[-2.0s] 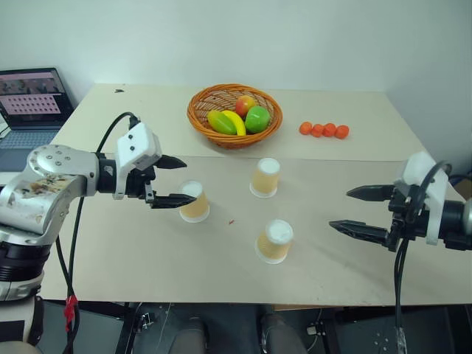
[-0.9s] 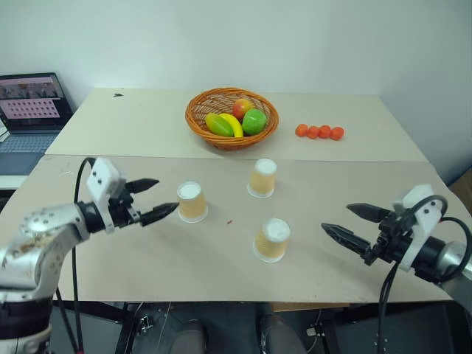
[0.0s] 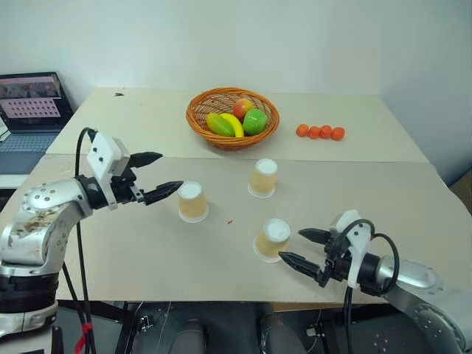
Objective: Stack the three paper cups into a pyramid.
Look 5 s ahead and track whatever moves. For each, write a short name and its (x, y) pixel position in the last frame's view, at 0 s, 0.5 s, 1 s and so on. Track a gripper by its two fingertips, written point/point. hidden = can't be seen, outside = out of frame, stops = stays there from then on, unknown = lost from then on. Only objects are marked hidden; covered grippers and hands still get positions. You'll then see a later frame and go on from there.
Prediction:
yellow paper cup: (273, 240) (269, 237) (269, 236) (254, 224) (236, 223) (228, 222) stops
yellow paper cup: (262, 178) (262, 178) (262, 178) (259, 178) (258, 178) (258, 178) (258, 178) (256, 177) (255, 176) (254, 176) (248, 175)
left gripper: (164, 155)/(184, 181) (170, 172)/(187, 199) (172, 172)/(189, 200) (178, 171)/(195, 199) (179, 175)/(198, 203) (181, 183)/(200, 211) (184, 184)/(203, 212) (185, 178)/(204, 206) (187, 172)/(205, 200) (186, 173)/(204, 201) (187, 177)/(206, 206)
right gripper: (297, 232)/(278, 253) (282, 218)/(263, 238) (276, 215)/(259, 235) (255, 201)/(242, 224) (234, 201)/(225, 226) (225, 201)/(217, 226) (236, 195)/(227, 220) (263, 182)/(250, 203) (289, 169)/(273, 186) (277, 164)/(263, 181) (260, 156)/(247, 175)

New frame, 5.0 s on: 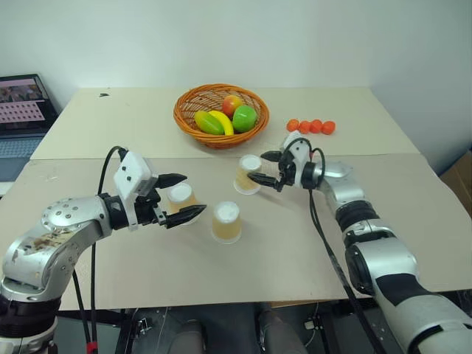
yellow paper cup: (248, 175) (246, 176) (269, 197) (291, 218) (274, 221) (261, 223) stops
left gripper: (187, 177)/(206, 206) (187, 177)/(206, 205) (192, 178)/(211, 206) (198, 178)/(216, 206) (204, 178)/(220, 206) (201, 177)/(217, 205) (200, 176)/(217, 205) (200, 175)/(216, 205) (188, 173)/(206, 201) (138, 172)/(163, 194) (146, 192)/(172, 209)
right gripper: (260, 156)/(247, 175) (251, 156)/(236, 176) (273, 176)/(261, 197) (296, 195)/(287, 217) (278, 196)/(269, 221) (264, 198)/(256, 223) (263, 195)/(256, 220) (260, 187)/(254, 214) (269, 174)/(264, 203) (299, 170)/(291, 196) (298, 170)/(293, 198)

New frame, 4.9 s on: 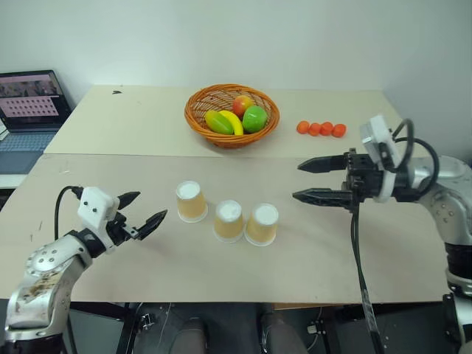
yellow paper cup: (190, 202) (190, 202) (190, 202) (190, 185) (218, 169) (232, 176) (241, 187) (249, 196) stops
left gripper: (141, 192)/(167, 209) (165, 191)/(190, 206) (182, 181)/(206, 195) (185, 160)/(205, 173) (220, 143)/(237, 163) (239, 149)/(252, 171) (252, 161)/(262, 183) (262, 170)/(269, 193) (263, 145)/(274, 171) (264, 120)/(279, 149) (259, 76)/(281, 100)
right gripper: (297, 167)/(292, 195) (299, 178)/(295, 209) (308, 180)/(304, 210) (313, 181)/(308, 211) (315, 191)/(309, 222) (319, 193)/(310, 223) (323, 192)/(311, 222) (326, 192)/(313, 221) (327, 192)/(314, 221) stops

